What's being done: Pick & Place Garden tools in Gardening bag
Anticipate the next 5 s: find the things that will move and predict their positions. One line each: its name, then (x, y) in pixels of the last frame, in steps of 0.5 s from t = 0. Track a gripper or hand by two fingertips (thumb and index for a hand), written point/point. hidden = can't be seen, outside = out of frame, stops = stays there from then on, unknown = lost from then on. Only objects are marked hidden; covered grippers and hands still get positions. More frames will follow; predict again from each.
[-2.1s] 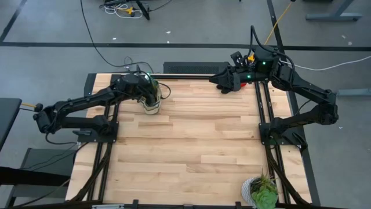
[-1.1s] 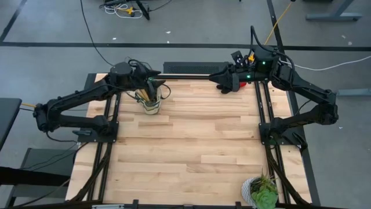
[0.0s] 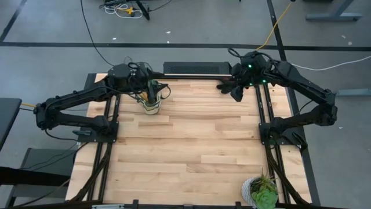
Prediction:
human hand: outside outside outside outside outside outside (248, 208)/(250, 199) (244, 207)/(246, 198) (241, 207)/(242, 196) (238, 206)/(240, 195) (237, 206)/(241, 195)
robot's right gripper: (225, 89)/(228, 81) (230, 91)/(232, 82) (234, 91)/(236, 82) (237, 86)/(240, 76) (232, 90)/(233, 81) (229, 90)/(231, 82) (228, 92)/(229, 82) (227, 93)/(229, 81) (228, 93)/(229, 81) (219, 92)/(221, 80) (225, 97)/(226, 85)

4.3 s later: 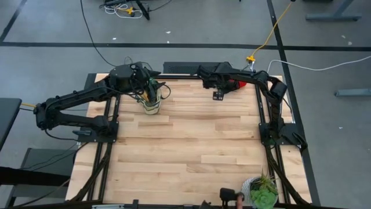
black and red gardening glove: (231, 85) (231, 85) (231, 85) (231, 85) (231, 85) (231, 85) (230, 86) (228, 88) (219, 83) (209, 75) (202, 66)
human hand: (238, 207)/(240, 196) (238, 206)/(241, 195) (237, 205)/(241, 194) (236, 204)/(242, 195) (236, 205)/(243, 197) (237, 206)/(243, 199) (237, 207)/(243, 201) (237, 208)/(242, 203) (231, 208)/(236, 206) outside outside
robot's right gripper: (220, 93)/(222, 80) (222, 94)/(223, 82) (225, 97)/(226, 85) (224, 94)/(225, 85) (225, 92)/(226, 87) (225, 90)/(225, 90) (227, 89)/(227, 89) (223, 85)/(223, 85) (215, 80)/(215, 80) (206, 72)/(206, 72) (201, 64)/(201, 64)

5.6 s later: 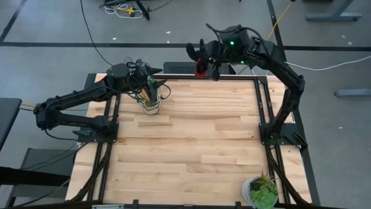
black and red gardening glove: (198, 60) (193, 63) (188, 68) (190, 74) (194, 82) (194, 86) (194, 87) (193, 88) (192, 91) (193, 94) (194, 96)
robot's left gripper: (163, 70)/(167, 80) (163, 70)/(167, 80) (163, 70)/(167, 80) (163, 70)/(167, 80) (166, 76)/(169, 86) (170, 75)/(172, 87) (179, 78)/(179, 93) (185, 80)/(185, 96) (189, 83)/(188, 99) (199, 87)/(199, 103) (204, 89)/(202, 105)
robot's right gripper: (202, 57)/(202, 57) (198, 59)/(198, 59) (193, 66)/(193, 66) (198, 71)/(198, 71) (202, 83)/(202, 83) (202, 84)/(202, 84) (202, 86)/(202, 86) (201, 87)/(201, 87) (198, 90)/(198, 90) stops

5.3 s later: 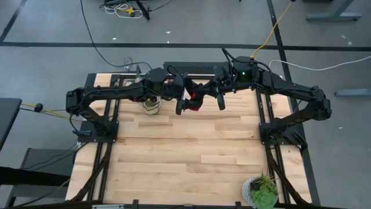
black and red gardening glove: (194, 96) (194, 96) (194, 96) (195, 97) (195, 98) (194, 97) (193, 95) (182, 87) (172, 85) (163, 86) (152, 87)
robot's left gripper: (204, 90)/(203, 105) (204, 91)/(203, 103) (204, 93)/(203, 101) (204, 95)/(203, 99) (204, 96)/(203, 98) (204, 96)/(203, 98) (203, 94)/(202, 96) (191, 84)/(191, 86) (180, 77)/(181, 78) (171, 82)/(171, 83) (160, 81)/(160, 83)
robot's right gripper: (197, 91)/(197, 91) (197, 91)/(197, 91) (197, 91)/(197, 90) (197, 91)/(197, 90) (197, 91)/(197, 90) (197, 90)/(197, 86) (202, 86)/(203, 77) stops

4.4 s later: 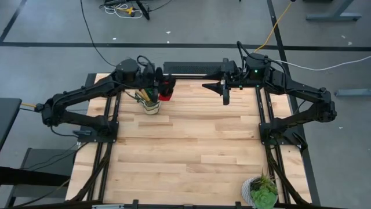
black and red gardening glove: (165, 85) (154, 86) (151, 87) (150, 87) (150, 88) (150, 91) (150, 93) stops
robot's left gripper: (175, 81)/(175, 83) (161, 81)/(161, 82) (157, 80)/(158, 82) (157, 81)/(157, 83) (156, 80)/(156, 81) (153, 78)/(157, 83) (152, 78)/(158, 85) (152, 70)/(157, 78) (154, 72)/(158, 78) (156, 75)/(158, 79) (156, 75)/(158, 79)
robot's right gripper: (202, 85)/(203, 78) (202, 84)/(203, 77) (202, 82)/(203, 76) (202, 81)/(203, 75) (202, 81)/(203, 74) (202, 81)/(203, 74) (202, 81)/(203, 74) (202, 81)/(203, 74) (201, 84)/(202, 80) (211, 88)/(211, 88) (219, 89)/(219, 89)

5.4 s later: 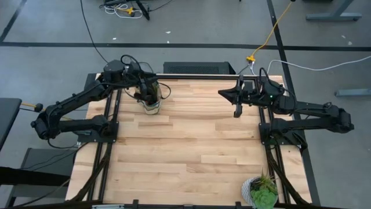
robot's right gripper: (219, 92)/(219, 92) (217, 103)/(217, 103) (218, 114)/(218, 114) (225, 124)/(225, 124) (228, 123)/(228, 123) (230, 123)/(230, 123) (232, 124)/(232, 124) stops

